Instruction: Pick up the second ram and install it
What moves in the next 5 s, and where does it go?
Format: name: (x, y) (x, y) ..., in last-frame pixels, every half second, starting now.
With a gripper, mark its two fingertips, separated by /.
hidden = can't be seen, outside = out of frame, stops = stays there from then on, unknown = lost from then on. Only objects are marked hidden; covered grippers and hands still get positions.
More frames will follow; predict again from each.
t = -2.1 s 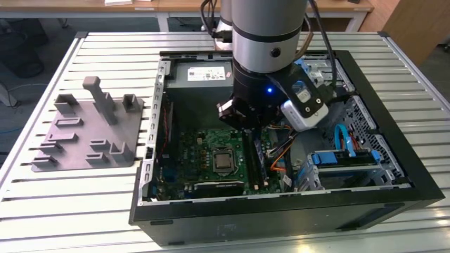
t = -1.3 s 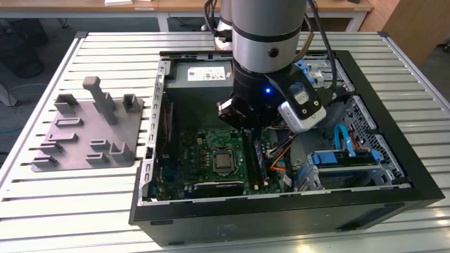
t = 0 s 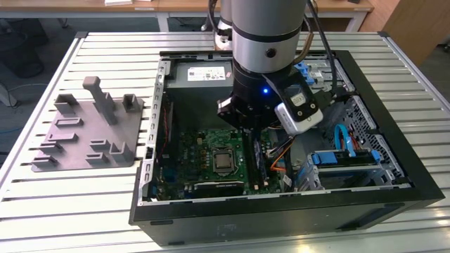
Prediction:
blue RAM stick: (253, 133) (252, 132) (250, 132) (250, 132) (250, 133) (250, 133) (250, 133) (250, 135) (250, 138) (250, 140) (250, 142)
gripper: (255, 138)/(253, 138) (252, 136)/(250, 137) (249, 137)/(247, 137) (249, 137)/(247, 137) (249, 137)/(247, 137) (249, 137)/(247, 137) (249, 137)/(247, 138) (249, 139)/(247, 139) (250, 141)/(248, 141) (250, 144)/(248, 145) (251, 147)/(249, 147)

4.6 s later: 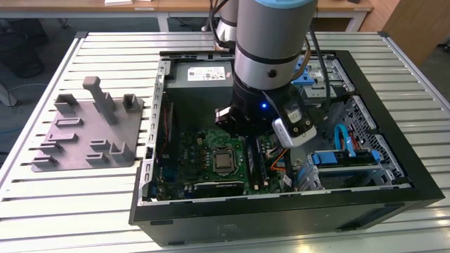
blue RAM stick: (250, 141) (250, 143) (251, 145) (251, 147) (251, 149) (251, 151) stops
gripper: (250, 145)/(248, 145) (252, 148)/(250, 148) (253, 150)/(251, 150) (253, 152)/(251, 152) (253, 154)/(251, 154) stops

